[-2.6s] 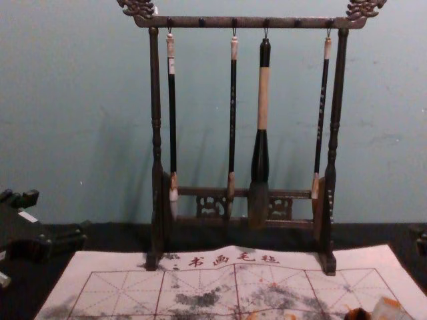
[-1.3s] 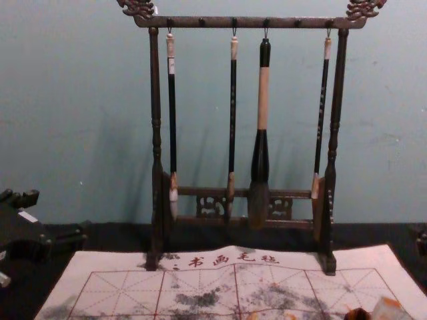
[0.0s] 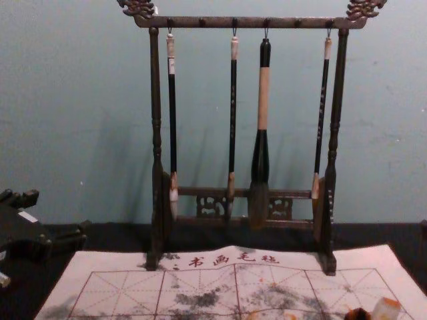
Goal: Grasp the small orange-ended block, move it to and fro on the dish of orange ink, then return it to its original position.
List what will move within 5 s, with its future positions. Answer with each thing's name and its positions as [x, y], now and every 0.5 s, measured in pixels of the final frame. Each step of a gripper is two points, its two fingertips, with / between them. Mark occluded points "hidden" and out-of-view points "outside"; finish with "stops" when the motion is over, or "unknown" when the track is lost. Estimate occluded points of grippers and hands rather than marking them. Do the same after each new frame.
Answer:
robot's right gripper: outside outside outside outside/[416, 277] outside/[404, 283] outside/[398, 281] outside/[392, 276] outside/[391, 275] [379, 319]/[390, 279] [383, 307]/[388, 289] [387, 302]/[389, 295]

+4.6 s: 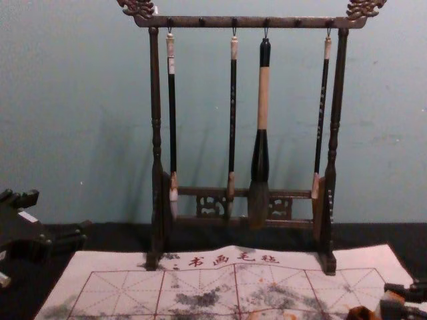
orange-ended ink block: [383, 316] [384, 316] [385, 310] [387, 304] [381, 290] [371, 270] [340, 268] [295, 277] [274, 308] [258, 315] [248, 319]
robot's right gripper: [385, 305]/[388, 292] [387, 302]/[389, 295] [387, 299]/[389, 292] [390, 288]/[391, 281] [400, 274]/[401, 267] [393, 244]/[395, 237] [333, 236]/[335, 229] [293, 259]/[296, 251] [270, 294]/[272, 285] [252, 311]/[254, 301] [240, 311]/[242, 302]

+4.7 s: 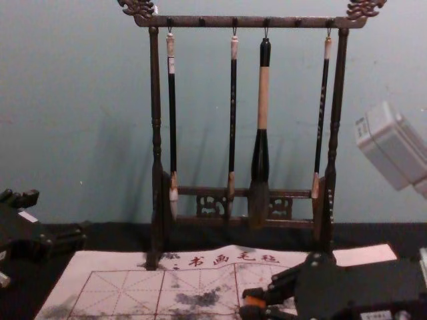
orange-ended ink block: [252, 318] [246, 319] [247, 317] [256, 314] [266, 318] [255, 319] [247, 319] [260, 312] [257, 315] [254, 317] [251, 319]
robot's right gripper: [245, 310]/[247, 300] [238, 314]/[239, 305] [237, 310]/[239, 301] [253, 302]/[255, 293] [264, 315]/[266, 306] outside/[250, 318] [241, 318]/[243, 308] [259, 301]/[261, 292] [272, 318]/[273, 308] outside outside/[246, 314]

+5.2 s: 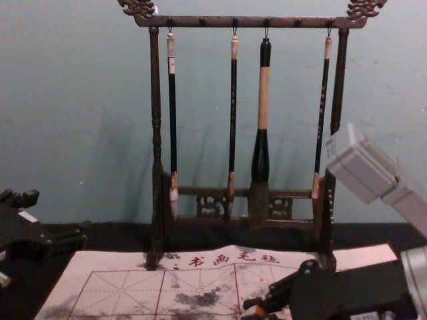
orange-ended ink block: [250, 319] [261, 315] [284, 319] hidden hidden [283, 317] [301, 305] [343, 279] [377, 263] [386, 281] [392, 296]
robot's right gripper: [247, 319]/[248, 310] [266, 310]/[267, 301] outside/[283, 311] outside outside/[271, 319] outside/[284, 311] [300, 298]/[301, 288] [345, 267]/[347, 259] [393, 252]/[395, 245] [406, 268]/[408, 261] [403, 283]/[406, 276]

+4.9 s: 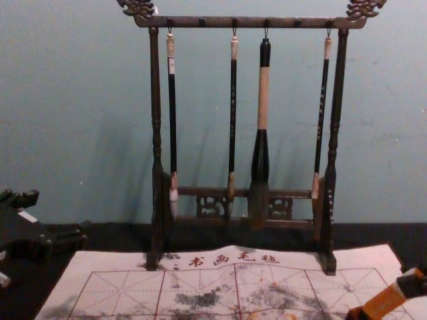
orange-ended ink block: [392, 295] [390, 300] [387, 307] [386, 313] [383, 317] stops
robot's right gripper: [404, 282]/[406, 275] [400, 287]/[402, 280] [398, 295]/[400, 288] [393, 304]/[396, 297] [384, 307]/[386, 301] [382, 314]/[384, 307] [379, 316]/[381, 309] [379, 315]/[381, 308] [379, 315]/[381, 308] outside/[382, 299] outside/[386, 289]

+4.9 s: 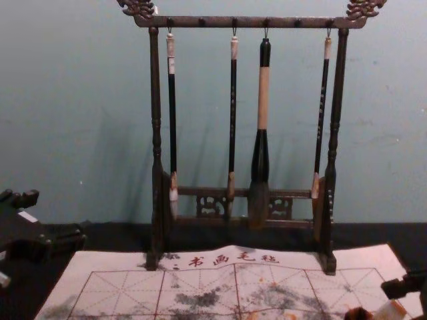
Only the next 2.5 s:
robot's right gripper: outside/[385, 291] [366, 319]/[386, 272] [384, 234]/[426, 201] [425, 288]/outside stops

